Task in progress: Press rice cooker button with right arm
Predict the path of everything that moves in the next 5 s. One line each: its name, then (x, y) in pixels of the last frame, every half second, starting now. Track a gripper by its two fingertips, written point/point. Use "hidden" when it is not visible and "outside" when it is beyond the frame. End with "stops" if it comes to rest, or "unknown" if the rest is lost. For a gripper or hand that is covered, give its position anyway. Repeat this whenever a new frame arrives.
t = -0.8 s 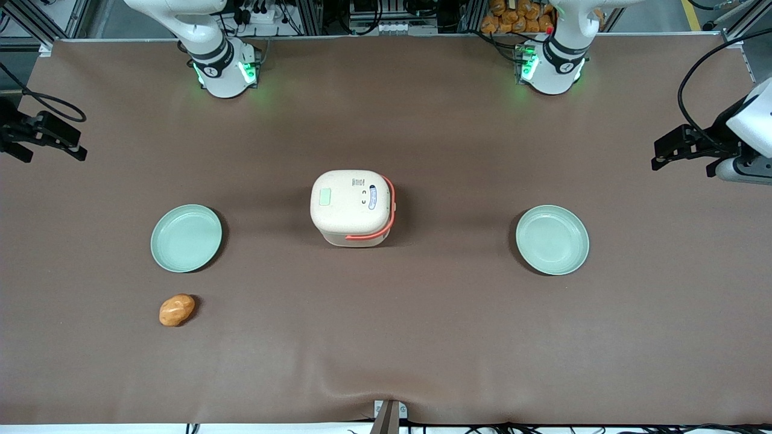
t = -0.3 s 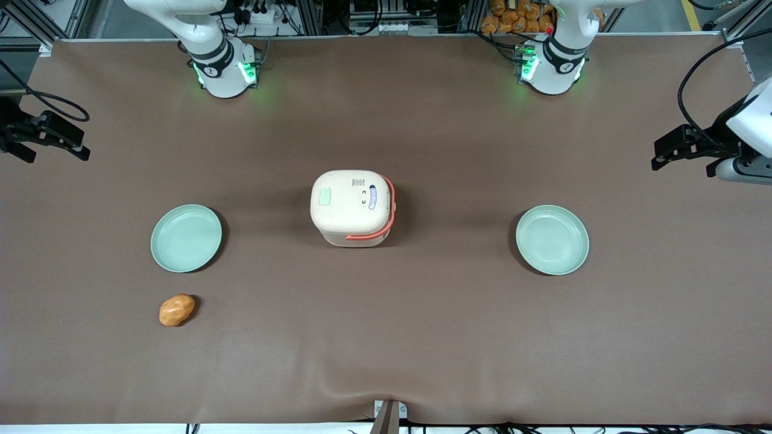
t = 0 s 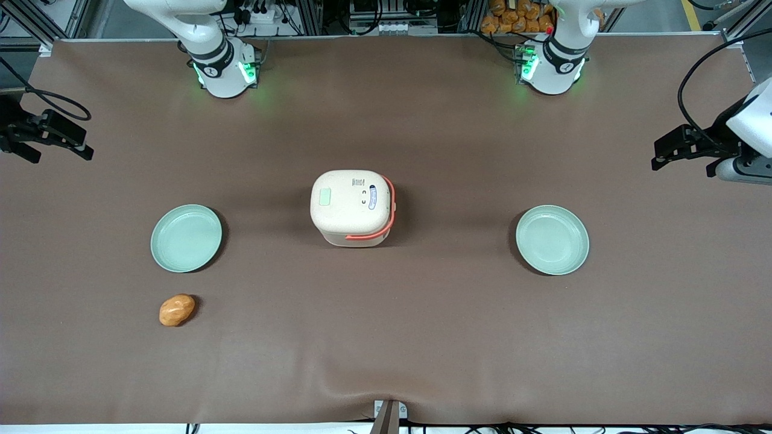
white rice cooker lid: (351, 200) (351, 200) (351, 200) (351, 200) (351, 200) (351, 200) (351, 200) (351, 200) (352, 198) (369, 190) (380, 184)
gripper: (41, 159)/(90, 156) (100, 165)/(137, 160) (261, 191)/(262, 190) (309, 198)/(309, 198) (324, 202)/(324, 202) (325, 200)/(326, 200) (324, 199)/(324, 199) (324, 199)/(324, 199) (323, 200)/(323, 200) (256, 185)/(262, 185) (108, 163)/(151, 164)

